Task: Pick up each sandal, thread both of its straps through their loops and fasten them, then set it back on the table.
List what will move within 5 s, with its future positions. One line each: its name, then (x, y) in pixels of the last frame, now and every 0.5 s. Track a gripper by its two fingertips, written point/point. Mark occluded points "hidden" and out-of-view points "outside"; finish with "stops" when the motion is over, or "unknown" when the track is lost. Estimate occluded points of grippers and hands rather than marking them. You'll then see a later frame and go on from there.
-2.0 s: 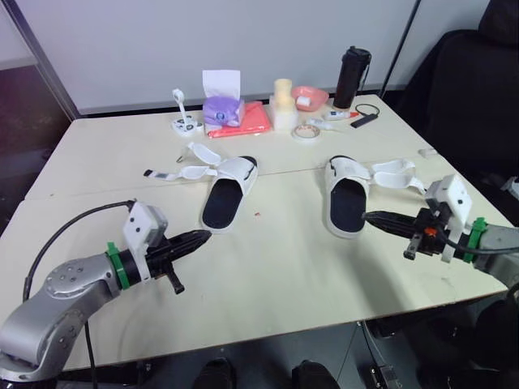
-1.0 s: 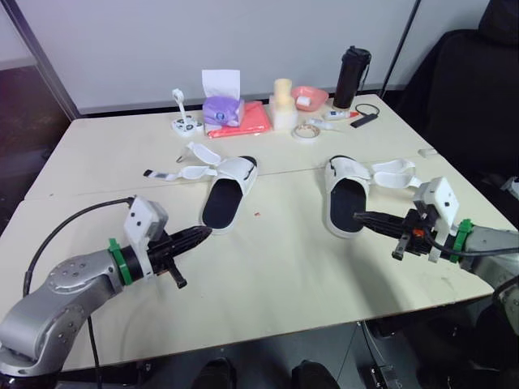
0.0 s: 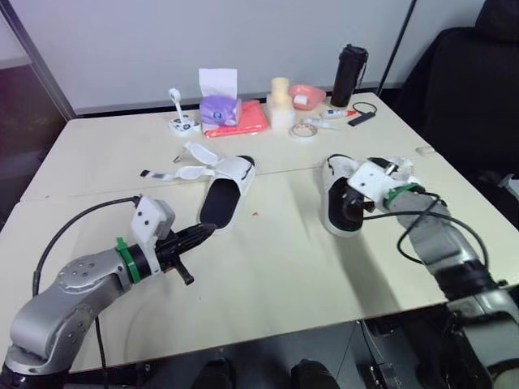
white sandal with black insole: (349, 194) (344, 202) (340, 210) (335, 219) (323, 244) (309, 255) (305, 263) (304, 265) (307, 266) stops
left gripper: (217, 226)/(214, 229) (218, 224)/(216, 227) (220, 223)/(218, 226) (222, 221)/(220, 224) (231, 214)/(229, 218) (233, 216)/(231, 218) (234, 216)/(232, 219) (231, 227)/(228, 231) (239, 245)/(237, 247) (259, 257)/(257, 260) (273, 261)/(272, 265)
right gripper: (341, 192)/(366, 160) (336, 193)/(352, 169) (331, 194)/(338, 177) (327, 195)/(324, 186) (301, 235)/(299, 228) (288, 252)/(285, 247) (285, 261)/(282, 256) (316, 263)/(307, 243) (333, 247)/(335, 215) (331, 238)/(344, 204) (321, 224)/(336, 206)

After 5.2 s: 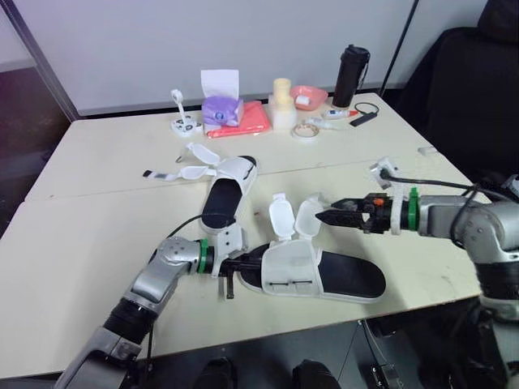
left gripper: (277, 262)/(276, 265) (280, 263)/(278, 266) (279, 263)/(278, 266) (279, 262)/(277, 266) (278, 262)/(277, 265) (275, 261)/(273, 264) (277, 262)/(275, 265) (277, 262)/(275, 265) (277, 266)/(276, 269) (278, 270)/(276, 274) (278, 273)/(277, 276)
right gripper: (315, 215)/(331, 205) (296, 192)/(308, 196) (298, 179)/(305, 183) (299, 171)/(303, 174) (299, 184)/(302, 185) (289, 260)/(289, 257) (301, 289)/(300, 284) (334, 327)/(319, 292) (320, 321)/(314, 297) (306, 315)/(308, 303) (299, 304)/(305, 301)

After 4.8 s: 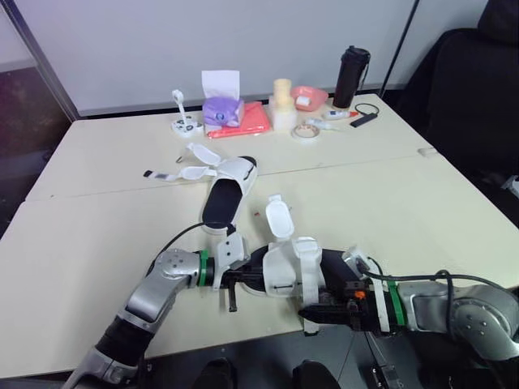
right gripper: (298, 312)/(305, 306) (302, 293)/(306, 293) (298, 230)/(302, 231) (298, 246)/(302, 246) (294, 244)/(298, 244) (294, 249)/(298, 248) (295, 266)/(299, 265) (296, 290)/(300, 288) (315, 310)/(316, 289) (313, 322)/(319, 292) (288, 320)/(302, 299)

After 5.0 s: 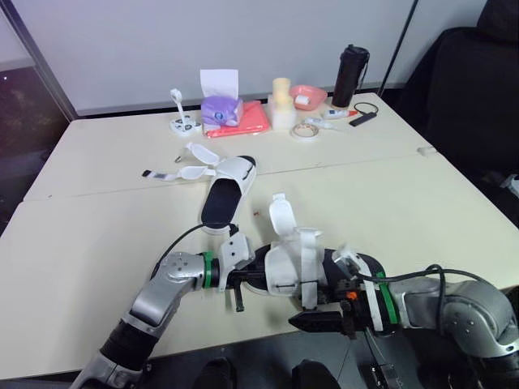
white sandal with black insole: (312, 270) (317, 277) (322, 285) (321, 281) (315, 269) (312, 263) stops
right gripper: (288, 320)/(302, 299) (298, 326)/(303, 322) (315, 349)/(318, 344) (317, 342)/(321, 336) (311, 319)/(315, 314) (305, 319)/(309, 314) (320, 336)/(324, 331) (329, 340)/(332, 334) (312, 286)/(316, 283) (294, 221)/(301, 210) (304, 184)/(311, 183)

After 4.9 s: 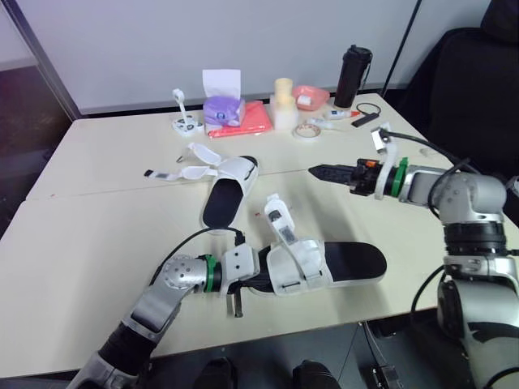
white sandal with black insole: (313, 264) (313, 264) (313, 264) (313, 264) (313, 264) (313, 263) (308, 252) stops
right gripper: (308, 169)/(315, 173) (288, 241)/(298, 225) (290, 248)/(300, 231) (290, 256)/(300, 237) (283, 265)/(289, 240) (281, 245)/(285, 242) (287, 232)/(292, 230) (282, 233)/(287, 231) (285, 231)/(289, 228) (286, 228)/(294, 217) (288, 222)/(290, 213)

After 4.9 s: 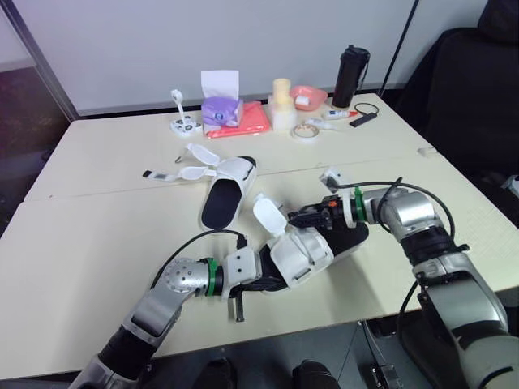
white sandal with black insole: (307, 251) (307, 251) (307, 250) (314, 257) (324, 266) (328, 269) stops
right gripper: (288, 222)/(288, 214) (290, 220)/(298, 208) (321, 233)/(326, 221) (326, 246)/(330, 237) (325, 258)/(328, 253) (338, 226)/(342, 226) (324, 204)/(329, 201) (302, 205)/(308, 203) (265, 205)/(272, 204) (268, 185)/(273, 186) (277, 229)/(281, 229)

